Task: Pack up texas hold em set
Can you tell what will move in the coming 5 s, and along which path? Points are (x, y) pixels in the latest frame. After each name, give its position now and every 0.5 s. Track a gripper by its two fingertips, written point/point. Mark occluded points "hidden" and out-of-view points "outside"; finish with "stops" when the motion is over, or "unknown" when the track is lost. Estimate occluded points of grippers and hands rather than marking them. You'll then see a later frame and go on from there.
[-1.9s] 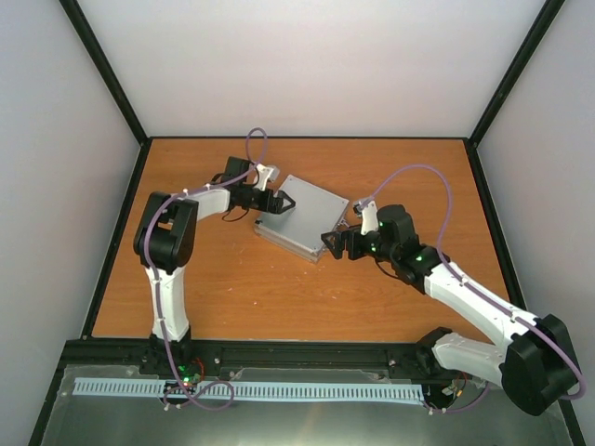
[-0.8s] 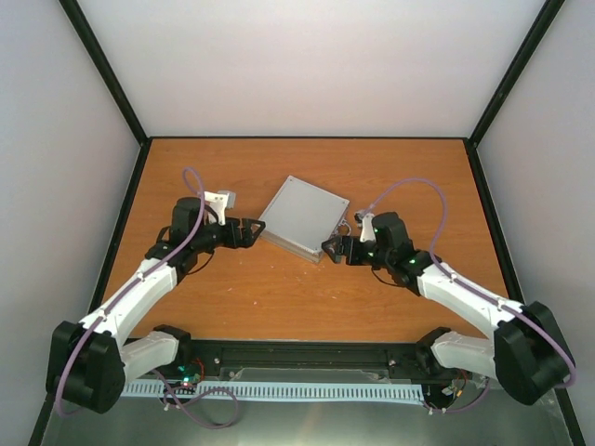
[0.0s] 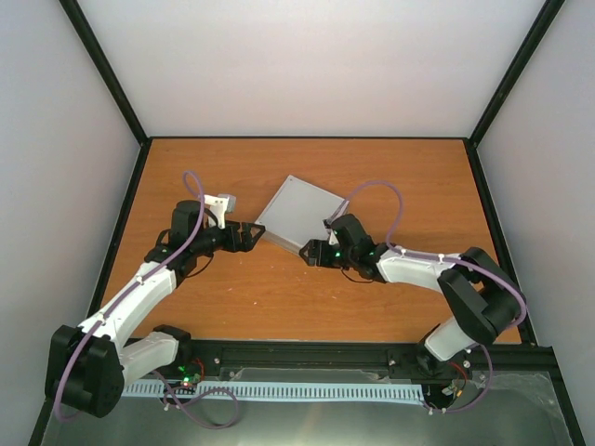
silver aluminum poker case: (302, 217) (297, 213) (295, 211) (295, 211) (298, 207) stops
robot's left gripper: (241, 225)/(265, 229) (241, 225)/(265, 229) (261, 225)/(282, 230) (273, 228)/(295, 231) (276, 227)/(298, 228) (278, 220)/(300, 221) (276, 219)/(299, 220) stops
robot's right gripper: (299, 253)/(320, 255) (281, 253)/(302, 253) (306, 224)/(333, 221) (319, 235)/(342, 234) (321, 229)/(344, 228) (322, 231)/(344, 230) (318, 227)/(337, 226) (316, 229)/(333, 227) (315, 228)/(332, 226) (314, 231)/(332, 229) (311, 228)/(325, 229)

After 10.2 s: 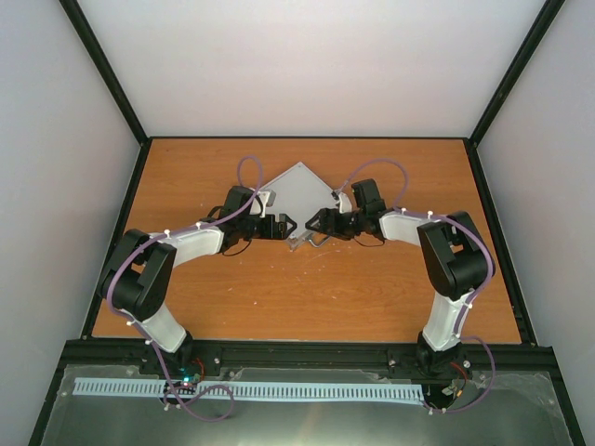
robot's right gripper: (305, 227)/(321, 232) (304, 226)/(320, 232) (305, 224)/(320, 230) (305, 224)/(320, 230) (306, 224)/(320, 229) (304, 221)/(318, 225) (308, 214)/(323, 216) (320, 228)/(326, 228) (321, 236)/(325, 236) stops

